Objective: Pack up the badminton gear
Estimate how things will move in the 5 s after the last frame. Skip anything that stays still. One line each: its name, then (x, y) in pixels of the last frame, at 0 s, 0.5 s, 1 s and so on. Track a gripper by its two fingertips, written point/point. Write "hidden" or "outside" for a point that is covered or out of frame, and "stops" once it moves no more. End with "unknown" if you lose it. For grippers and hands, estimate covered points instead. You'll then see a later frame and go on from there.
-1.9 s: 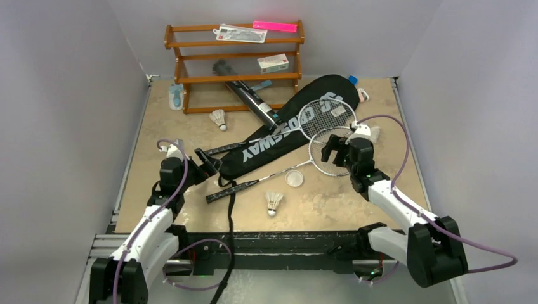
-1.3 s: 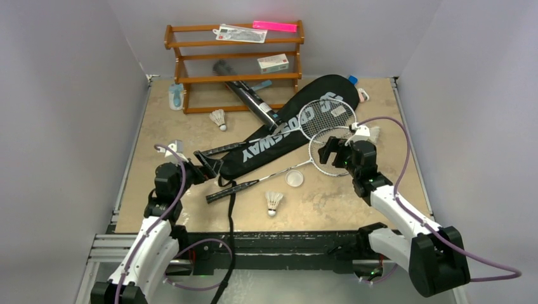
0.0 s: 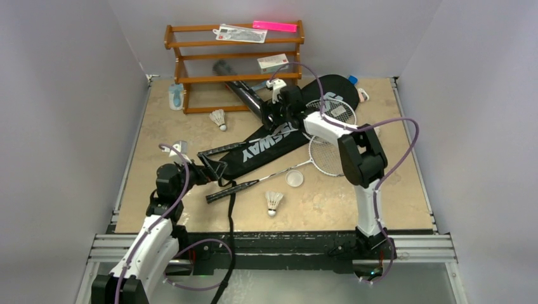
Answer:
black shuttlecock tube: (250, 97) (250, 97) (249, 109) (254, 128) (258, 138) (251, 134) (241, 127) (230, 120) (212, 121) (189, 128) (177, 134)
white feather shuttlecock: (219, 119) (219, 119) (219, 119) (217, 129) hidden hidden hidden (215, 142) stops
robot's left gripper: (208, 166)/(225, 163) (209, 166)/(226, 164) (209, 166)/(226, 164) (214, 165)/(226, 157) (232, 161)/(240, 142) (249, 157)/(258, 137) (256, 151)/(264, 132) (254, 138)/(260, 123) (181, 116)/(182, 100) (178, 134)/(181, 118) (175, 139)/(179, 123)
robot's right gripper: (264, 121)/(281, 113) (263, 124)/(276, 117) (262, 119)/(275, 112) (276, 151)/(288, 144) (279, 155)/(292, 148) (280, 159)/(292, 152) (281, 160)/(293, 153) (280, 159)/(296, 148) (287, 159)/(304, 150) (284, 197)/(301, 193) (270, 219)/(284, 216)

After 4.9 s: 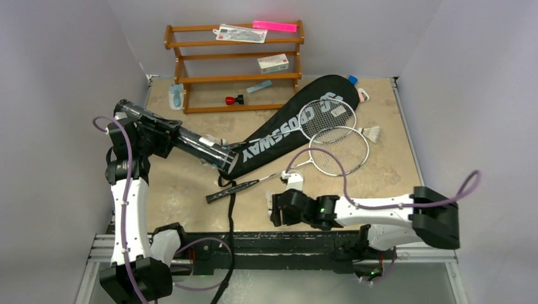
white feather shuttlecock: (273, 202) hidden hidden hidden hidden hidden hidden hidden (259, 196) stops
robot's right gripper: (271, 218)/(286, 214) (265, 212)/(276, 211) (263, 212)/(272, 210) (261, 210)/(270, 208) (261, 207)/(274, 203) (269, 206)/(282, 201) (276, 208)/(282, 205) (253, 210)/(268, 197) (257, 211)/(274, 196) (263, 214)/(277, 199) (260, 209)/(270, 197)

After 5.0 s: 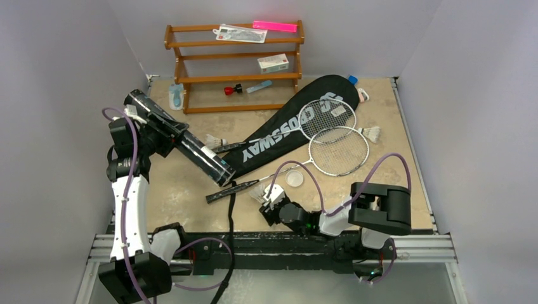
black shuttlecock tube: (181, 138) (183, 139) (199, 152) (203, 157) (203, 158) (204, 159) (204, 159) (205, 159) (204, 160) stops
white feather shuttlecock: (260, 196) (261, 195) (263, 195) (255, 201) (250, 198) (245, 195) stops
robot's left gripper: (178, 139)/(186, 125) (181, 140)/(189, 126) (197, 152)/(201, 137) (201, 159)/(203, 143) (203, 161)/(206, 145) (204, 161)/(207, 146) (205, 160)/(207, 145) (206, 160)/(208, 145) (205, 160)/(207, 145) (201, 162)/(204, 147) (199, 165)/(202, 149)
robot's right gripper: (260, 208)/(270, 197) (263, 205)/(267, 200) (267, 206)/(271, 200) (261, 213)/(264, 207) (254, 211)/(257, 204) (250, 206)/(253, 200) stops

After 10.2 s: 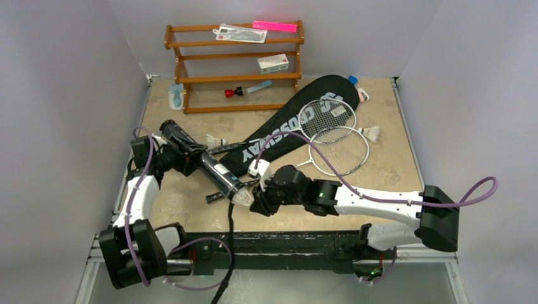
robot's left gripper: (202, 161)/(206, 147) (190, 158)/(195, 144) (189, 161)/(194, 146) (194, 164)/(198, 149) (199, 165)/(202, 150) (200, 169)/(203, 153) stops
robot's right gripper: (251, 207)/(254, 202) (248, 205)/(252, 200) (248, 203)/(252, 199) (245, 202)/(249, 198) (243, 199)/(247, 195) (240, 192)/(246, 186) (248, 194)/(259, 183) (255, 194)/(256, 194) (251, 197)/(251, 197) (246, 193)/(246, 192) (251, 197)/(257, 191)

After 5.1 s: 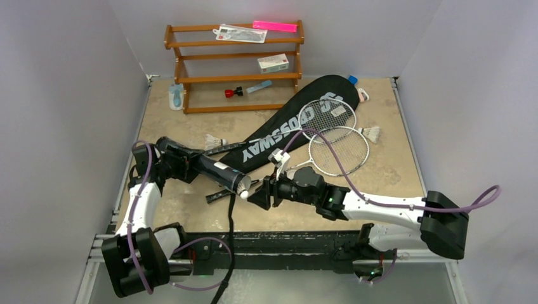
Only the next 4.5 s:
black shuttlecock tube: (203, 164) (201, 164) (200, 164) (201, 164) (204, 164) (207, 165) (201, 159) (180, 143) (178, 155) (193, 169)
white feather shuttlecock: (243, 189) (243, 188) (243, 187) (244, 187) hidden hidden hidden (224, 158) hidden hidden
robot's left gripper: (202, 168)/(203, 151) (201, 167)/(202, 151) (200, 167)/(201, 151) (200, 166)/(202, 151) (203, 167)/(205, 152) (208, 166)/(209, 151) (206, 166)/(206, 150) (185, 148)/(180, 132) (172, 148)/(170, 132) (196, 185)/(194, 166)
robot's right gripper: (248, 198)/(255, 191) (245, 197)/(249, 193) (245, 195)/(248, 192) (243, 195)/(247, 192) (244, 190)/(247, 187) (243, 185)/(247, 182) (247, 186)/(257, 177) (259, 168)/(274, 161) (267, 143)/(284, 137) (280, 149)/(297, 145)

